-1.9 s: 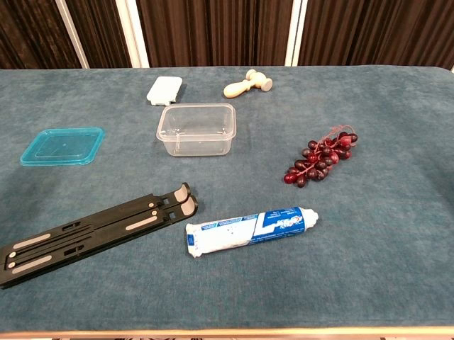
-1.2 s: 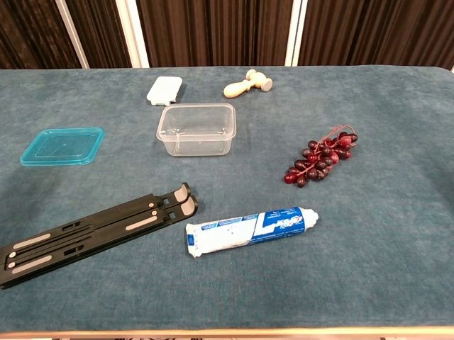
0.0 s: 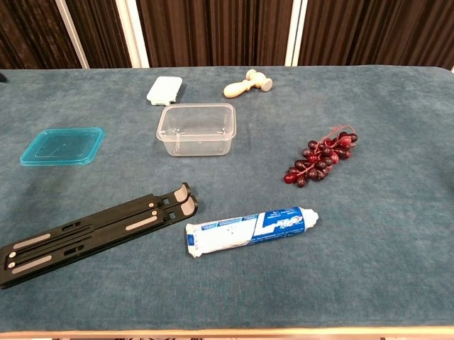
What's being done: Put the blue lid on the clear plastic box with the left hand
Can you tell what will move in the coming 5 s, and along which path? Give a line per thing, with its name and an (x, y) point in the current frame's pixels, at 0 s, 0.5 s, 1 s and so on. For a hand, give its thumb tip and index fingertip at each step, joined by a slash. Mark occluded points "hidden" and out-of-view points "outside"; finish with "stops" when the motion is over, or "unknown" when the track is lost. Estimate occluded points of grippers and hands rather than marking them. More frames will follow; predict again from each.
blue translucent lid: (63, 147) (63, 147) (63, 147) (63, 147) (63, 147) (63, 147) (63, 147) (62, 144) (59, 137) (77, 120) (135, 93)
left robot hand with orange thumb: (0, 135)/(7, 81) (13, 151)/(43, 98) (29, 157)/(64, 106) (48, 164)/(82, 115) (46, 169)/(81, 120) (47, 170)/(81, 121) (49, 171)/(84, 122) (49, 168)/(82, 122) (47, 162)/(78, 116) (64, 145)/(95, 98) (120, 117)/(152, 69)

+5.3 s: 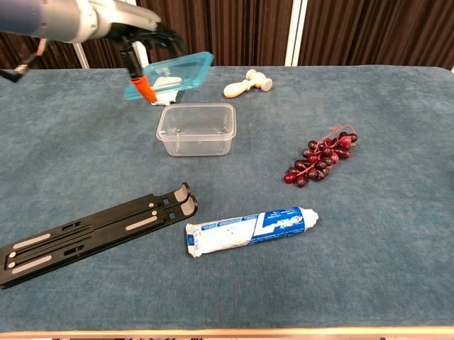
blue translucent lid: (170, 76) (192, 98) (194, 107) (192, 112) (193, 115) (193, 116) (194, 118) stops
left robot hand with orange thumb: (154, 101)/(186, 52) (182, 123)/(205, 77) (186, 132)/(206, 86) (183, 137)/(203, 91) (184, 140)/(204, 94) (185, 140)/(204, 95) (187, 142)/(206, 97) (189, 143)/(207, 99) (188, 144)/(205, 100) stops

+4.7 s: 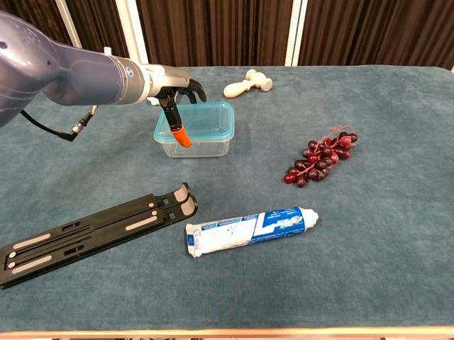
blue translucent lid: (194, 121) (193, 121) (193, 121) (192, 121) (192, 121) (192, 120) (192, 120) (192, 120) (192, 120) (192, 120) (186, 126)
clear plastic box: (195, 131) (194, 131) (194, 131) (192, 131) (191, 131) (191, 130) (191, 130) (191, 130) (191, 130) (191, 130) (186, 134)
left robot hand with orange thumb: (188, 146)/(204, 101) (186, 147)/(204, 101) (186, 146)/(205, 99) (184, 146)/(205, 98) (180, 145)/(205, 97) (184, 126)/(209, 85) (199, 103)/(212, 84) (209, 100)/(212, 98) (214, 99)/(216, 100) (215, 104)/(217, 106) (213, 102)/(215, 103)

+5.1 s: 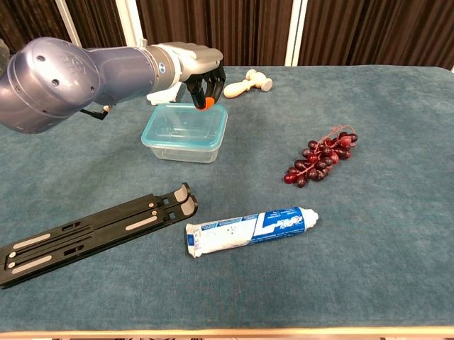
left robot hand with orange thumb: (213, 101)/(215, 103) (209, 97)/(212, 98) (211, 104)/(214, 106) (218, 110)/(219, 111) (221, 113)/(223, 115) (221, 116)/(223, 117) (222, 115)/(223, 116) (220, 105)/(222, 106) (206, 106)/(207, 107) (200, 123)/(201, 125) (204, 130)/(206, 132)

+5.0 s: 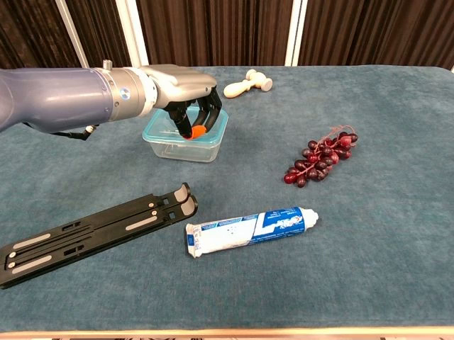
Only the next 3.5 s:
left robot hand with orange thumb: (204, 130)/(206, 132) (206, 137)/(209, 138) (206, 140)/(208, 140) (210, 142)/(211, 143) (209, 144)/(211, 145) (209, 124)/(211, 125) (91, 70)/(94, 71) outside

